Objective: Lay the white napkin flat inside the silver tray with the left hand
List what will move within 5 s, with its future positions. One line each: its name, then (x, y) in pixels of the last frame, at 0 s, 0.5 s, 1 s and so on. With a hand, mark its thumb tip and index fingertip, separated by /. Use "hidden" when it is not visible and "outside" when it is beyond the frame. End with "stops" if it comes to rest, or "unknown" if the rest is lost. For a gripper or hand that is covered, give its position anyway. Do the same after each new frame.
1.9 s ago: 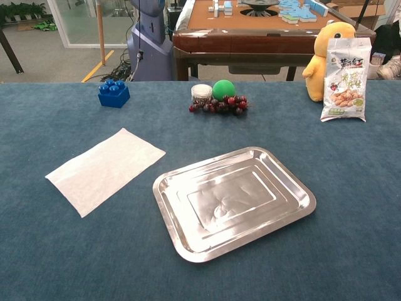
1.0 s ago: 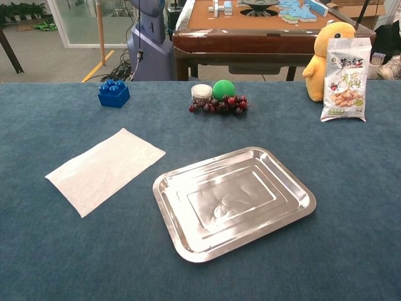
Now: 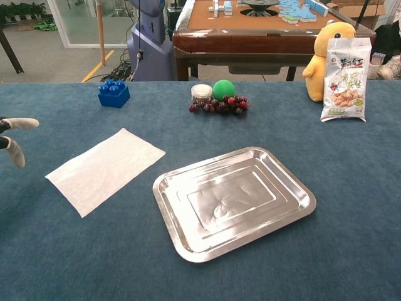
left robot hand: (0, 204)/(21, 166) (14, 207)/(38, 174) (32, 204)/(54, 172) (43, 197)/(61, 173) (48, 195)/(65, 175) (49, 196)/(66, 176) (53, 195)/(67, 179) (58, 197)/(70, 182) (62, 193)/(70, 182) (64, 187)/(69, 182) (64, 183)/(67, 180)

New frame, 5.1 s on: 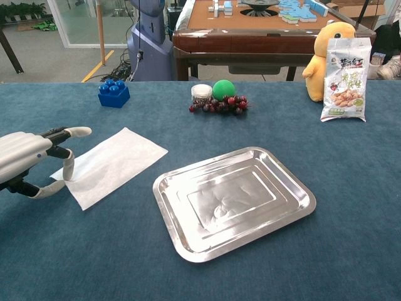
white napkin: (107, 167) (114, 161) (143, 169) (150, 177) (162, 176) (159, 198) (164, 200) (170, 204) (179, 205) (186, 207) (196, 209)
left robot hand: (64, 182)/(67, 179) (68, 169)/(70, 167) (85, 167)/(87, 164) (88, 168)/(91, 166) (101, 173)/(104, 169) (101, 175)/(103, 172) (107, 180)/(109, 177) (112, 189)/(114, 187) (118, 196)/(120, 194) (125, 204)/(128, 202) (138, 210)/(140, 208)

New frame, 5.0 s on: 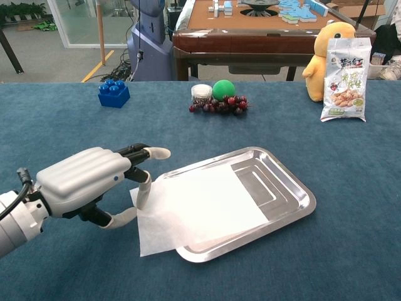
white napkin: (196, 209) (209, 208) (214, 203) (221, 202) (222, 204) stops
left robot hand: (138, 210)/(140, 208) (152, 208)/(155, 206) (157, 204)/(160, 201) (163, 203)/(169, 199) (166, 209)/(180, 189) (165, 210)/(182, 186) (152, 204)/(182, 181) (155, 202)/(187, 191) (159, 203)/(187, 202) (162, 210)/(188, 211) (166, 216)/(191, 217)

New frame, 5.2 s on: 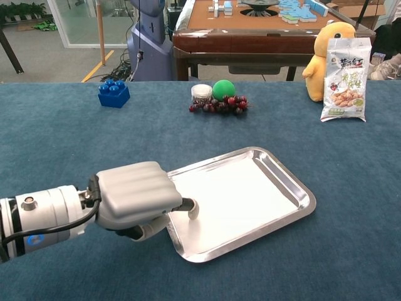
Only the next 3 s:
left robot hand: (168, 219)/(192, 219) (173, 219)/(196, 219) (177, 217)/(200, 216) (170, 204)/(194, 202) (133, 177)/(163, 170) (73, 144)/(111, 127) (0, 125)/(9, 102)

